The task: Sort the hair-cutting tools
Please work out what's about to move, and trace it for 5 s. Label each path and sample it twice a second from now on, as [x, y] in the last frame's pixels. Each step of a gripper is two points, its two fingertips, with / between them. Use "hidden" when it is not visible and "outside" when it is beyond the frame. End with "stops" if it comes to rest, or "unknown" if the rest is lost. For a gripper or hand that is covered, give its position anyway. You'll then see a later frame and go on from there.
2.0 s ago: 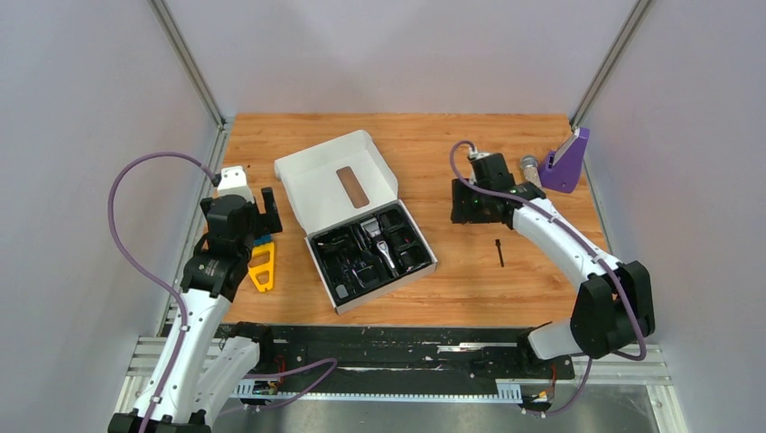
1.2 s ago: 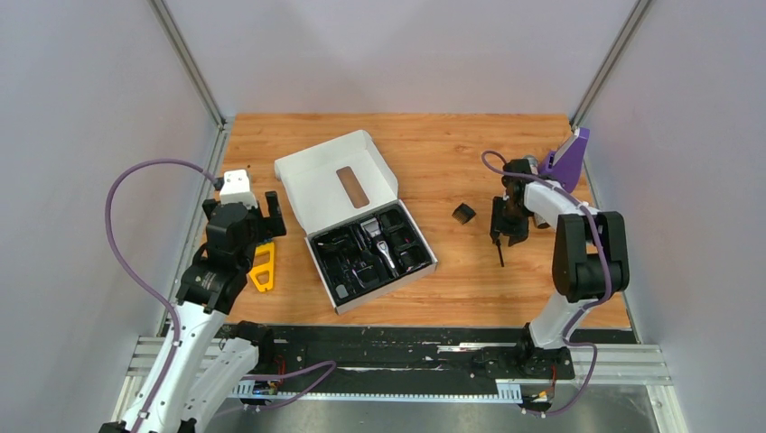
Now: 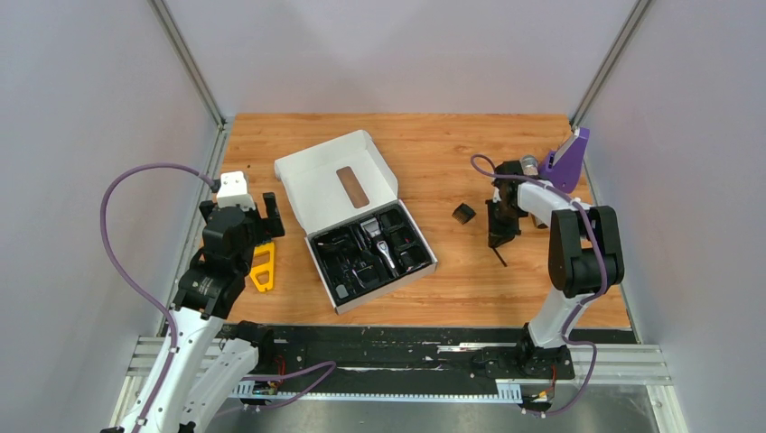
small black cleaning brush: [498, 255] [489, 256] [482, 260] stops
robot's right gripper: [490, 244]/[494, 245] [482, 243]/[484, 243] [476, 239]/[491, 242] [481, 249]/[498, 258] [485, 250]/[498, 260] [488, 250]/[497, 258] [489, 251]/[494, 256] [492, 252]/[495, 254] [490, 244]/[496, 248] [492, 253]/[499, 258] [492, 253]/[495, 256]

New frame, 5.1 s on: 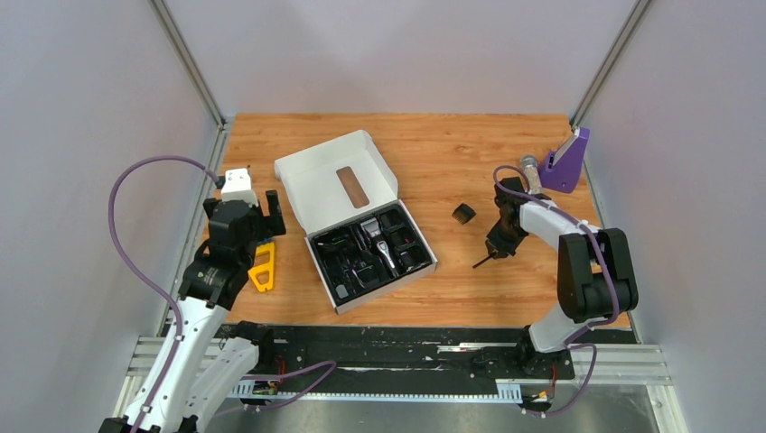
small black cleaning brush: [483, 261] [462, 266] [451, 270] [442, 271] stops
robot's right gripper: [491, 253]/[495, 256] [467, 256]/[471, 258] [462, 252]/[466, 253] [446, 229]/[447, 229] [445, 240]/[451, 240] [421, 252]/[428, 252] [426, 254]/[442, 255] [436, 262]/[447, 264] [437, 262]/[445, 263] [436, 259]/[441, 260] [438, 257]/[442, 257]

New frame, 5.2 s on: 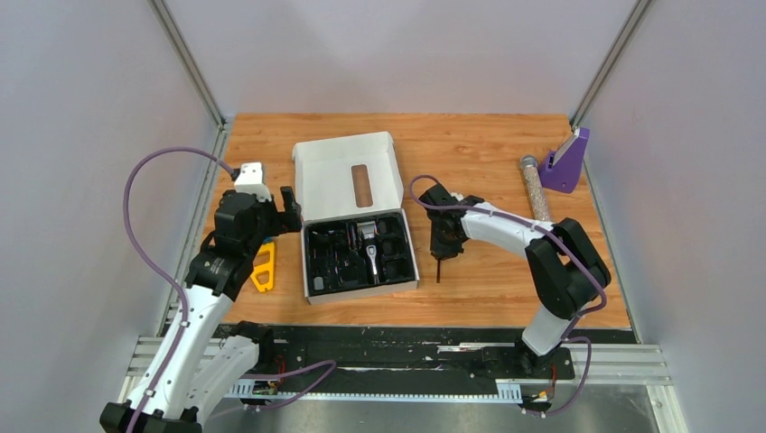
small black cleaning brush: [438, 269] [434, 267] [432, 267] [432, 267] [433, 267] [434, 268] [437, 261] [434, 249] [433, 244] stops
robot's left gripper: [263, 208]/[299, 206] [338, 213]/[367, 216] [379, 223]/[407, 228] [344, 217]/[377, 217] [309, 213]/[344, 208] [317, 220]/[351, 217] [341, 218]/[372, 217] [371, 217]/[399, 215] [405, 221]/[427, 220] [428, 225]/[441, 224] [444, 221]/[444, 221]
robot's right gripper: [439, 256]/[443, 256] [437, 244]/[441, 245] [439, 238]/[446, 239] [434, 262]/[445, 261] [430, 269]/[439, 268] [433, 268]/[435, 268] [439, 262]/[441, 262] [435, 249]/[436, 249] [433, 245]/[435, 245] [432, 242]/[434, 242] [432, 239]/[435, 239]

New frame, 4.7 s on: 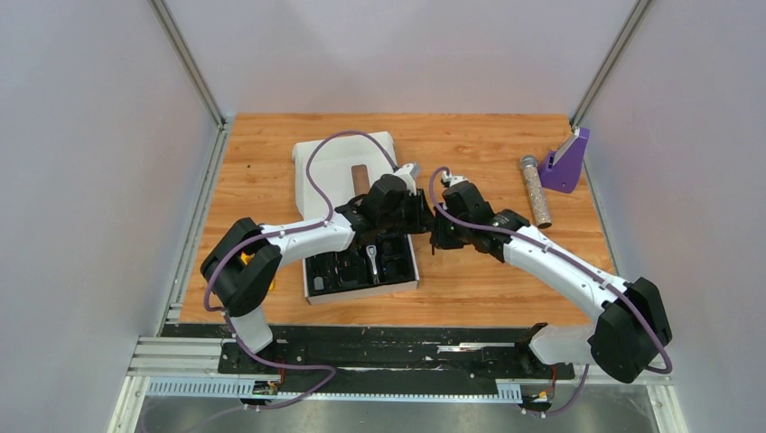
small black cleaning brush: [432, 240] [429, 238] [359, 230] [334, 245] [329, 255] [328, 261] [328, 262] [328, 262] [325, 261] [323, 260] hidden
robot's left gripper: [437, 225]/[441, 225] [435, 221]/[435, 221] [364, 218]/[364, 218] [335, 236]/[335, 236] [333, 250]/[333, 250] [332, 259]/[332, 259] [332, 260]/[332, 260] [328, 260]/[332, 260] [323, 258]/[330, 257] [328, 259]/[328, 259] [330, 262]/[330, 262]
robot's right gripper: [432, 241]/[434, 241] [427, 238]/[445, 237] [418, 243]/[441, 239] [410, 250]/[431, 246] stops

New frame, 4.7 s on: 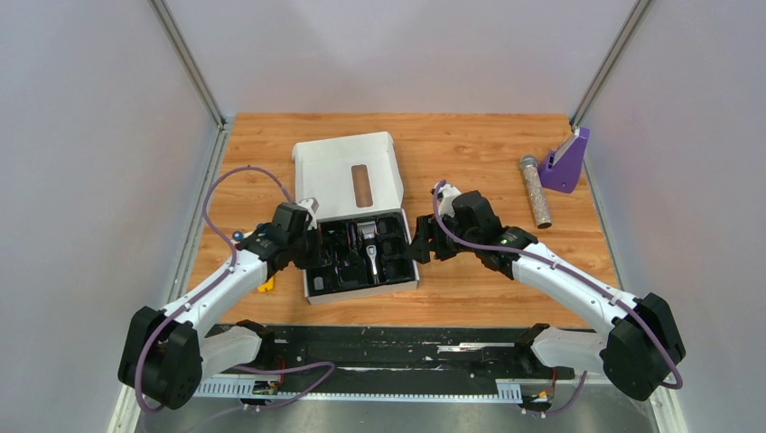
robot's left gripper: [330, 261]/[330, 261] [332, 262]/[332, 262] [332, 253]/[333, 253] [332, 265]/[332, 265] [331, 269]/[331, 269] [331, 271]/[331, 271] [328, 270]/[334, 269] [303, 246]/[332, 244] [272, 234]/[308, 234] [262, 232]/[299, 231] [258, 231]/[295, 228]
robot's right gripper: [407, 253]/[426, 247] [407, 253]/[426, 247] [407, 253]/[426, 247] [407, 253]/[426, 247] [407, 253]/[426, 247] [407, 252]/[426, 246] [411, 249]/[433, 243] [439, 210]/[469, 216] [452, 200]/[478, 214] [461, 206]/[476, 214] [460, 223]/[476, 230]

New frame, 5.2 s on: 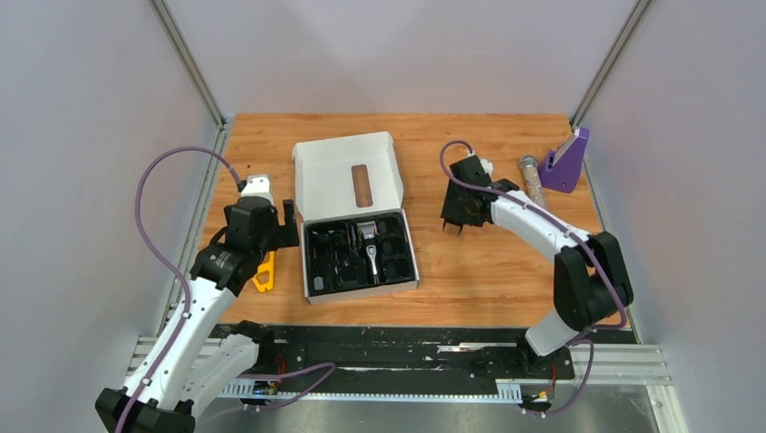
black clipper comb guard: [452, 225] [394, 243] hidden hidden hidden hidden hidden hidden hidden hidden hidden
robot's right gripper: [447, 217]/[464, 221] [391, 230]/[409, 228] [349, 253]/[367, 250] [342, 266]/[360, 261] [341, 264]/[359, 260] [340, 265]/[358, 261] [339, 266]/[359, 261] [339, 265]/[360, 260] [344, 265]/[351, 263] stops

